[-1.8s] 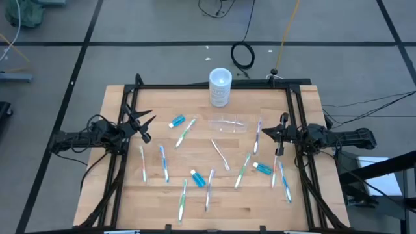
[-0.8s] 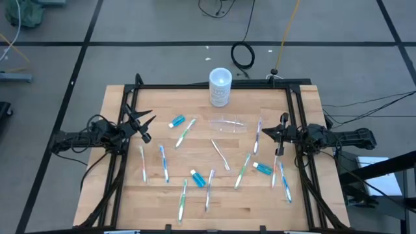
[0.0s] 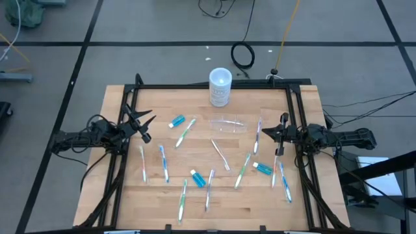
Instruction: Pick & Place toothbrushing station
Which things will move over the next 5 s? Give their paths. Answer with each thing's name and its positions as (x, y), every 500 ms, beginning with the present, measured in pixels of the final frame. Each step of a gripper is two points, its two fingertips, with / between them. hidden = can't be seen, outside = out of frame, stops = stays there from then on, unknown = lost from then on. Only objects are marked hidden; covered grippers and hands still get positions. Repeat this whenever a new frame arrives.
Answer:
green and white toothbrush: (186, 133) (186, 133) (186, 133) (186, 133) (186, 133) (186, 133) (186, 133) (186, 133) (187, 132) (200, 122) (212, 112)
robot's left gripper: (153, 111)/(156, 116) (154, 113)/(156, 118) (158, 118)/(159, 122) (166, 132)/(166, 136) (172, 135)/(173, 140) (184, 134)/(187, 138) (193, 122)/(197, 126) (191, 123)/(194, 126) (190, 126)/(192, 128) (205, 121)/(205, 121) (214, 105)/(214, 105)

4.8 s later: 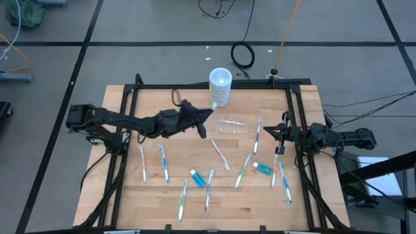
green and white toothbrush: (209, 116) (215, 107) (222, 107) (224, 110) (221, 112) (219, 113) stops
robot's left gripper: (213, 110)/(213, 110) (217, 101)/(218, 101) (227, 99)/(227, 100) (229, 106)/(229, 106) (225, 106)/(227, 109) (209, 104)/(213, 109) (176, 112)/(181, 117) (179, 134)/(182, 140) (185, 136)/(187, 143) (188, 134)/(190, 141) (188, 134)/(190, 141)
robot's right gripper: (263, 129)/(263, 129) (263, 129)/(263, 128) (264, 128)/(264, 128) (264, 128)/(264, 128) (264, 128)/(264, 128) (263, 129)/(263, 128) (263, 129)/(263, 128) (264, 128)/(264, 128) (270, 131)/(270, 131) (259, 135)/(259, 135) (231, 142)/(231, 140)

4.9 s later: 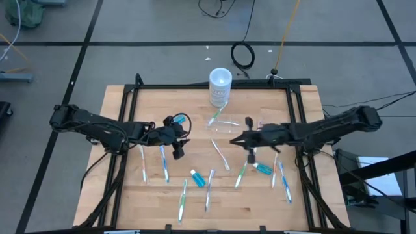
small blue mouthwash bottle: (263, 168) (263, 168) (263, 168) (263, 168) hidden (233, 128) (224, 123) stops
robot's right gripper: (230, 142)/(230, 141) (250, 161)/(251, 156) (253, 169)/(255, 163) (256, 169)/(257, 164) (250, 169)/(251, 166) (235, 132)/(236, 128) (220, 117)/(222, 114) (217, 114)/(219, 110) (217, 116)/(220, 112) (217, 116)/(221, 110) (221, 122)/(224, 115)

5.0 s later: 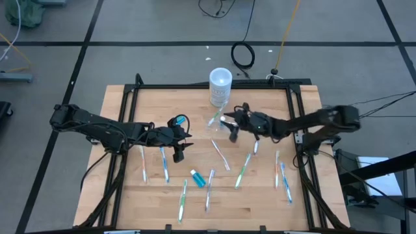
purple and white toothbrush: (257, 136) (257, 136) (257, 136) (259, 135) (261, 132) (261, 132) (260, 132) (260, 132) (260, 132) (259, 131) (258, 126)
robot's right gripper: (221, 122)/(224, 115) (250, 124)/(254, 120) (255, 129)/(260, 125) (261, 129)/(266, 127) (264, 128)/(266, 127) (262, 126)/(262, 126) (256, 120)/(256, 120) (258, 119)/(262, 117) (258, 120)/(266, 117) (257, 122)/(261, 120) (250, 120)/(251, 120)

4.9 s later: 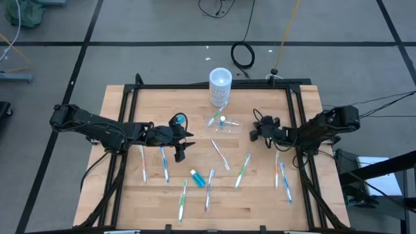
purple and white toothbrush: (259, 129) (254, 115) (233, 109) (230, 107) (227, 109) (230, 113) stops
robot's left gripper: (194, 135)/(195, 142) (200, 128)/(202, 135) (200, 123)/(202, 130) (200, 115)/(202, 122) (200, 115)/(202, 122) (199, 117)/(201, 125) (198, 121)/(200, 128) (170, 115)/(173, 122) (165, 133)/(166, 138) (162, 147)/(164, 151) (156, 147)/(160, 148)
robot's right gripper: (253, 123)/(253, 123) (248, 108)/(249, 108) (227, 103)/(227, 103) (225, 99)/(225, 99) (221, 98)/(221, 98) (219, 100)/(223, 96) (218, 102)/(222, 96) (230, 112)/(233, 105) stops

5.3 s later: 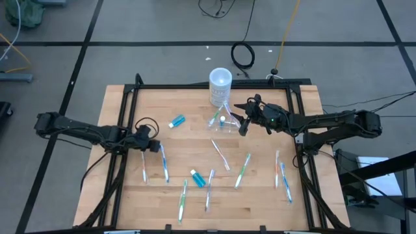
blue and white toothbrush: (164, 164) (163, 164) (163, 166) (162, 168) (169, 161) (186, 141) (200, 117) (213, 108) (212, 109) stops
robot's left gripper: (156, 145)/(161, 146) (160, 146)/(164, 146) (164, 150)/(168, 151) (165, 152)/(169, 153) (171, 147)/(172, 147) (181, 123)/(181, 123) (201, 111)/(201, 111) (214, 101)/(215, 101) (214, 105)/(215, 106) (207, 102)/(211, 108) (182, 100)/(187, 107)

